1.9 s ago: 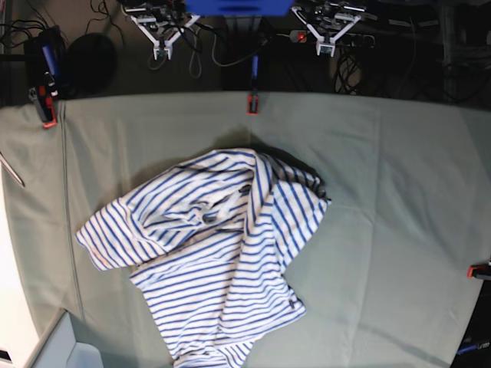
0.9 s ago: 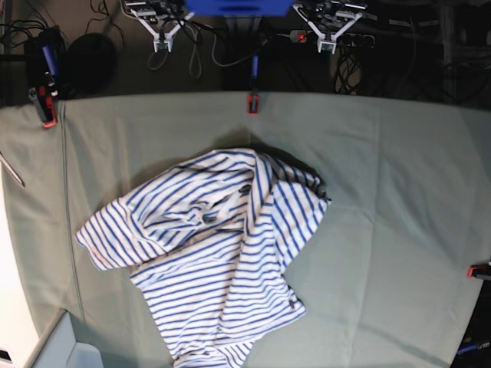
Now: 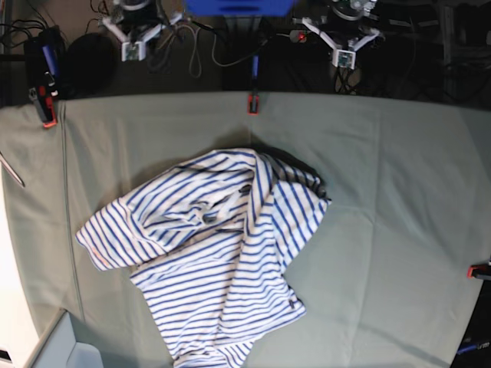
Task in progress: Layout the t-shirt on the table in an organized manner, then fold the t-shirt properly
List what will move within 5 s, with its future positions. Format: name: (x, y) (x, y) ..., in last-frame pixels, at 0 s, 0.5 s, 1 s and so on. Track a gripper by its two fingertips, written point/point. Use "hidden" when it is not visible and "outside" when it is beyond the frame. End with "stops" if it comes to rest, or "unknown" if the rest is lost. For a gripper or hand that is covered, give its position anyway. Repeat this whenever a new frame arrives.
blue and white striped t-shirt: (213, 247) (213, 247) (213, 247) (213, 247) (213, 247) (213, 247) (231, 237) (278, 215) (302, 205) stops
robot's left gripper: (331, 53)/(331, 53) (366, 100)/(366, 100) (382, 144)/(360, 147) (331, 187)/(308, 188) (295, 215)/(272, 214) (276, 212)/(254, 211) (367, 223)/(366, 223) (467, 178)/(466, 179) (461, 151)/(449, 163) (437, 170)/(419, 186) (413, 178)/(399, 189)
robot's right gripper: (153, 49)/(152, 49) (131, 105)/(129, 105) (131, 129)/(129, 129) (139, 132)/(117, 134) (138, 128)/(116, 129) (138, 126)/(116, 127) (137, 126)/(115, 128) (138, 135)/(116, 136) (165, 141)/(142, 144) stops

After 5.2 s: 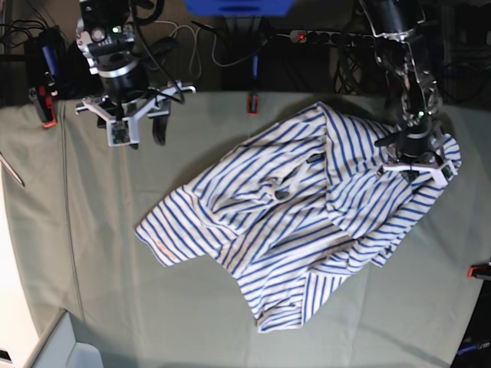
blue and white striped t-shirt: (305, 202) (308, 197) (323, 187) (325, 182) stops
robot's left gripper: (409, 178)/(409, 178) (437, 141)/(437, 141) outside (474, 77)/(474, 78) (477, 67)/(470, 83) (482, 114)/(475, 131) (419, 153)/(403, 167) (407, 125)/(391, 139) (408, 131)/(392, 144) (403, 137)/(402, 138) (434, 127)/(432, 129)
robot's right gripper: (164, 140)/(141, 143) (165, 150)/(142, 153) (194, 148)/(171, 153) (250, 136)/(223, 147) (250, 146)/(223, 158) (268, 137)/(243, 151) (263, 133)/(238, 147) (263, 133)/(238, 147) (263, 133)/(238, 147) (284, 130)/(259, 149) (298, 140)/(279, 163)

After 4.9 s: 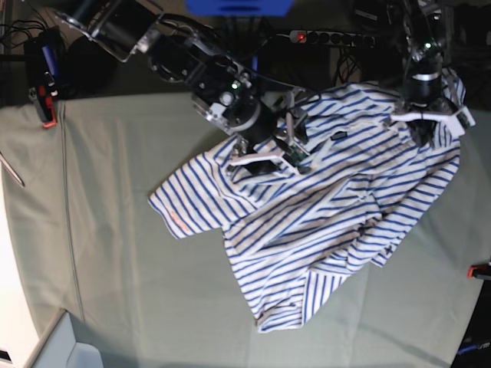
blue and white striped t-shirt: (325, 182) (324, 184) (323, 185) (322, 187) (317, 197) (292, 236) (263, 270) (234, 258) (236, 245) stops
robot's left gripper: (424, 140)/(422, 141) (448, 96)/(447, 98) (444, 90)/(442, 91) (443, 93)/(442, 94) (462, 144)/(461, 146) (444, 290)/(442, 291) outside outside (169, 350)/(130, 332) (376, 280)/(341, 284) (401, 240)/(371, 249)
robot's right gripper: (301, 140)/(281, 163) (308, 147)/(288, 170) (302, 153)/(283, 175) (300, 153)/(298, 155) (288, 196)/(286, 198) (228, 261)/(226, 262) (118, 291)/(115, 291) (81, 223)/(78, 222) (78, 205)/(76, 204) (76, 211)/(73, 210) (77, 213)/(75, 212)

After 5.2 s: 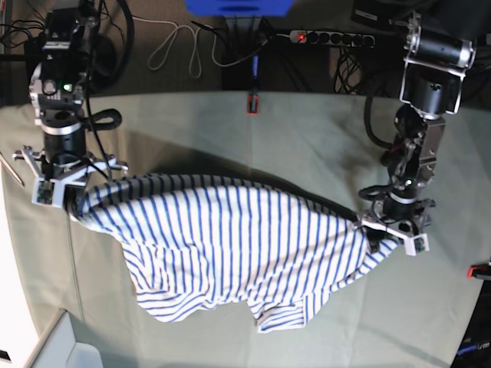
blue and white striped t-shirt: (233, 247) (233, 247) (236, 248) (265, 249) (234, 251) (221, 257) (227, 255) (240, 216) (241, 209) stops
robot's left gripper: (399, 241)/(373, 249) (379, 264)/(378, 264) (415, 282)/(414, 282) (471, 336)/(471, 337) outside outside outside outside (439, 351)/(426, 358) (448, 214)/(434, 230) (434, 185)/(422, 201)
robot's right gripper: (77, 212)/(75, 211) (78, 212)/(75, 212) (79, 212)/(76, 212) (77, 214)/(75, 213) (59, 213)/(57, 212) (36, 218)/(34, 218) (29, 236)/(26, 235) (39, 242)/(36, 241) (46, 232)/(44, 231) (49, 231)/(46, 230) (52, 227)/(49, 226)

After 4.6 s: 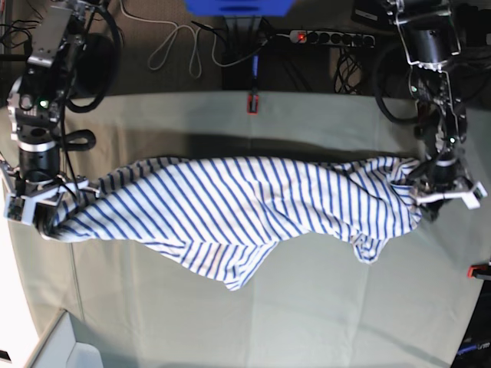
blue and white striped t-shirt: (242, 209) (243, 209) (251, 220) (265, 239) (246, 267) (234, 272) (230, 269) (227, 268) (227, 268) (240, 262) (249, 257)
robot's left gripper: (443, 202)/(430, 218) (433, 188)/(422, 202) (449, 236)/(448, 237) outside outside outside (376, 283)/(340, 301) (369, 224)/(334, 241) (354, 247)/(329, 261) (356, 255)/(354, 256) (383, 225)/(381, 226)
robot's right gripper: (49, 231)/(47, 230) (52, 227)/(49, 226) (50, 227)/(48, 226) (48, 230)/(46, 229) (23, 274)/(21, 273) (32, 290)/(30, 289) (43, 246)/(41, 245) (52, 223)/(33, 217) (99, 198)/(78, 195) (127, 195)/(102, 193) (167, 186)/(139, 189)

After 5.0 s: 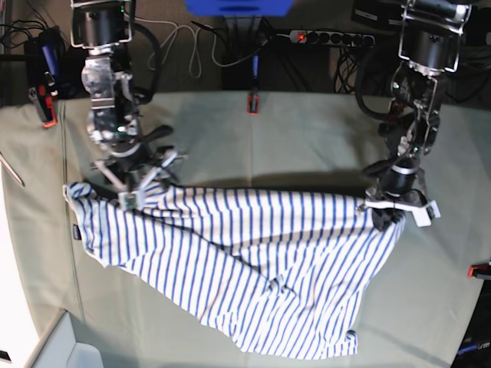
blue and white striped t-shirt: (249, 257) (254, 256) (261, 251) (269, 236) (245, 243) stops
robot's left gripper: (383, 225)/(381, 226) (383, 226)/(381, 228) (407, 214)/(404, 215) (455, 219)/(453, 221) (374, 286)/(359, 292) (373, 258)/(344, 269) (354, 275)/(326, 289) (303, 312)/(270, 317) (346, 284)/(315, 290) (355, 266)/(326, 276) (422, 221)/(398, 235)
robot's right gripper: (167, 186)/(139, 189) (158, 192)/(156, 192) (147, 182)/(145, 183) (177, 182)/(175, 183) (178, 217)/(176, 218) (177, 215)/(175, 215) (178, 203)/(176, 203) (178, 200)/(176, 201) (179, 199)/(177, 199) (179, 193)/(177, 194) (179, 187)/(177, 188)

